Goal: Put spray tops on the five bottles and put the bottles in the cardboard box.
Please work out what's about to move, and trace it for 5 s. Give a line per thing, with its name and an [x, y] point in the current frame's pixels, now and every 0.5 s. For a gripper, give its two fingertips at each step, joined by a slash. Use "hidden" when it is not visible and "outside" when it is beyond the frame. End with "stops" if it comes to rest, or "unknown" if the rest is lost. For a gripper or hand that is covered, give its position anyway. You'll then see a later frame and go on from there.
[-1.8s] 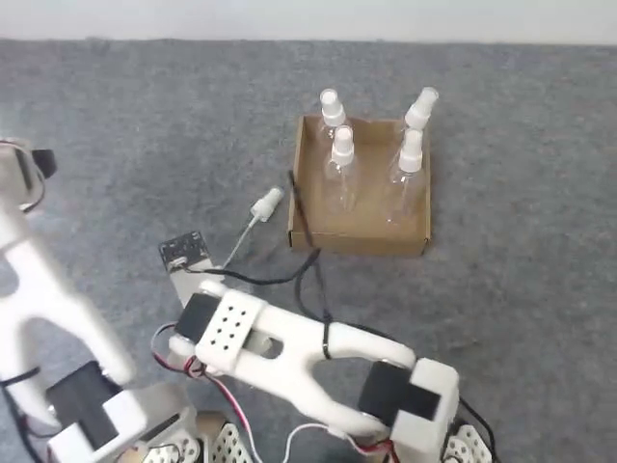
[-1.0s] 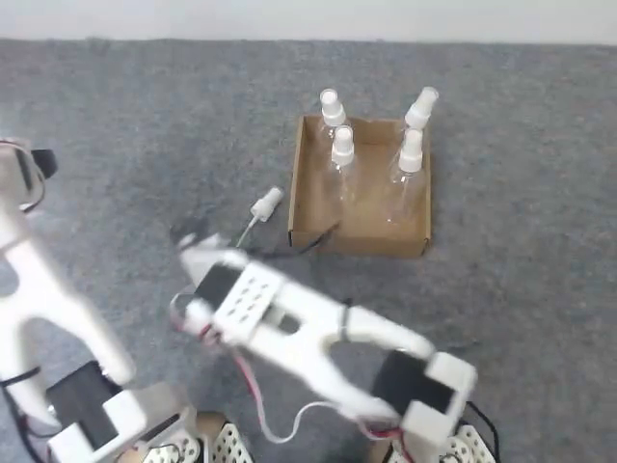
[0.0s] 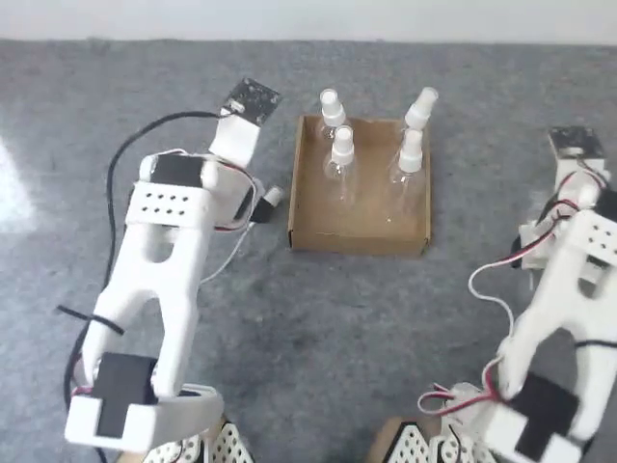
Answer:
white spray top with dip tube: [254, 221] [254, 221] [254, 219] [242, 208] [202, 183] [190, 238] [191, 267] stops
clear plastic bottle: [536, 236] [536, 243] [534, 253] [531, 260] [531, 260] [531, 260] [538, 264] hidden hidden hidden hidden
left gripper: [240, 199]/[267, 217] [249, 193]/[274, 209] [256, 193]/[277, 205] [248, 185]/[264, 193] [205, 155]/[221, 160] [192, 195]/[209, 197] [193, 216]/[211, 218] stops
right gripper: [516, 258]/[556, 257] [516, 264]/[556, 262] [513, 276]/[554, 273] [509, 286]/[551, 282] [509, 287]/[551, 283] [506, 290]/[556, 286] [509, 256]/[563, 263] [519, 265]/[568, 277] [520, 263]/[563, 275] [518, 255]/[556, 266] [518, 231]/[557, 242]

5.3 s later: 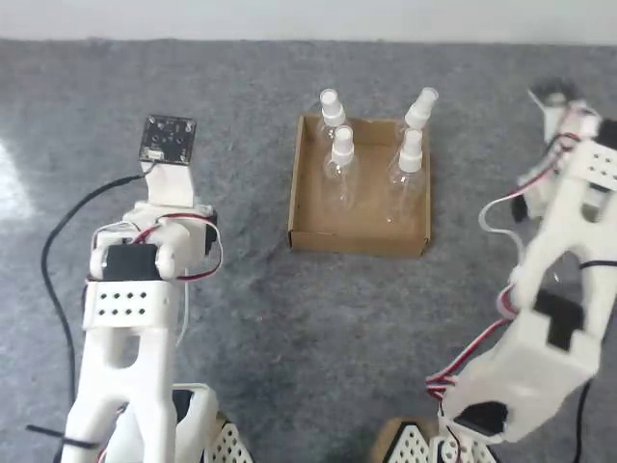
white spray top with dip tube: [191, 264] [167, 191] [158, 145] [187, 145] [200, 148] [218, 165] [244, 194] [263, 207] [271, 212] [277, 211] [280, 210]
clear plastic bottle: [551, 231] hidden hidden hidden [268, 276] [269, 274] [272, 268] [277, 261] [283, 257] [288, 252] [288, 252]
left gripper: [194, 211]/[212, 212] [152, 135]/[175, 132] [116, 96]/[150, 83] [151, 96]/[180, 83] [168, 100]/[192, 89] [191, 123]/[215, 112] [226, 161]/[251, 156] [249, 182]/[276, 180] [254, 192]/[282, 193] [238, 173]/[275, 176] [209, 147]/[252, 148]
right gripper: [518, 214]/[557, 224] [379, 223]/[418, 207] [253, 285]/[283, 257] [247, 283]/[279, 255] [242, 280]/[274, 252] [243, 276]/[276, 250] [247, 267]/[283, 244] [252, 260]/[291, 239] [260, 262]/[298, 238] [265, 253]/[305, 232] [263, 246]/[306, 228]

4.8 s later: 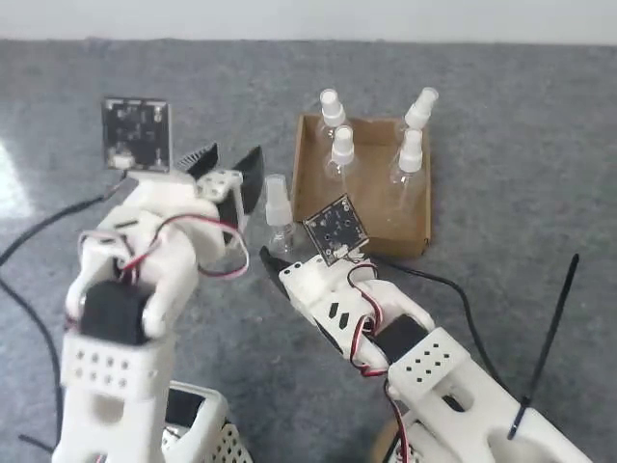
white spray top with dip tube: [279, 210] [281, 211] [283, 211] [304, 175] [299, 133] [302, 151] [317, 174] hidden hidden hidden hidden
clear plastic bottle: [287, 252] [290, 251] [293, 251] [312, 218] [310, 178] [310, 188] [317, 201] hidden hidden hidden hidden
clear bottle with white sprayer: [340, 172] [340, 172] [340, 172] [340, 172] hidden hidden hidden hidden hidden [352, 160] [347, 165]
left gripper: [216, 144]/[259, 146] [197, 151]/[240, 152] [179, 158]/[221, 158] [197, 197]/[237, 200] [246, 229]/[290, 238] [250, 231]/[303, 236] [235, 228]/[281, 229] [209, 224]/[241, 223] [184, 220]/[200, 217] [174, 219]/[184, 216] [174, 220]/[184, 217]
right gripper: [262, 247]/[305, 229] [264, 245]/[307, 227] [267, 244]/[310, 226] [283, 208]/[329, 192] [279, 173]/[326, 155] [277, 181]/[325, 161] [286, 189]/[332, 170] [296, 196]/[338, 177] [306, 204]/[345, 184] [309, 205]/[345, 186] [303, 210]/[340, 190]

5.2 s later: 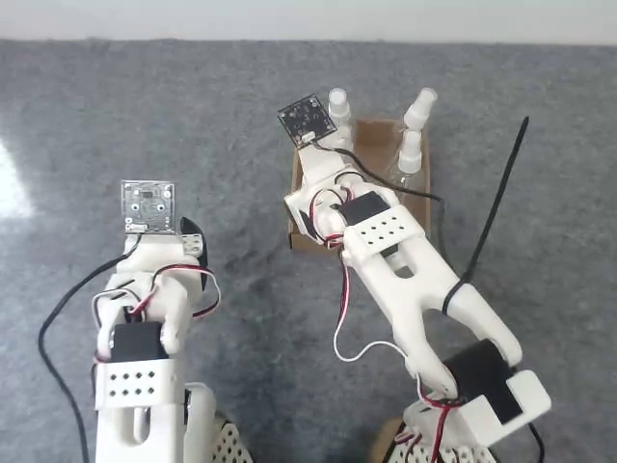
clear bottle with white sprayer: [344, 168] [347, 162] [346, 166] [349, 167] [356, 164] [357, 167] [351, 174] hidden hidden hidden [348, 176]
right gripper: [301, 214]/[337, 194] [299, 216]/[335, 196] [295, 217]/[335, 197] [294, 217]/[339, 195] [293, 217]/[346, 190] [286, 209]/[345, 180] [276, 195]/[335, 166] [287, 194]/[345, 165] [308, 197]/[364, 169] [346, 225]/[396, 201] [369, 271]/[405, 253]

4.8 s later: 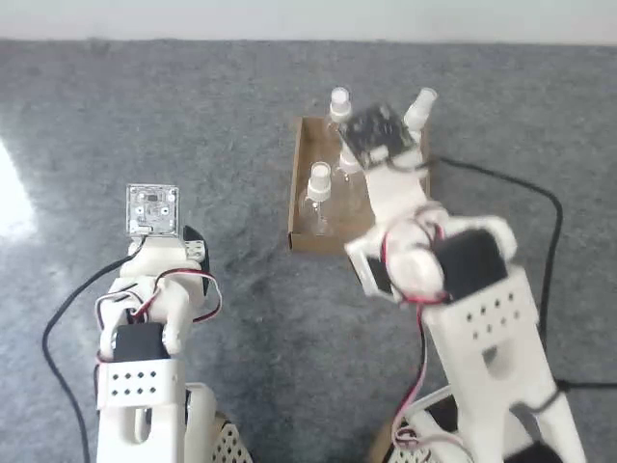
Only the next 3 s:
left gripper: [177, 228]/[186, 225] [179, 234]/[187, 232] [169, 233]/[176, 232] [155, 231]/[162, 229] [140, 227]/[146, 226] [154, 244]/[160, 243] [169, 267]/[175, 265]
right gripper: [370, 258]/[415, 237] [368, 289]/[390, 277] [378, 306]/[393, 298] [391, 320]/[402, 314] [399, 329]/[407, 324] stops

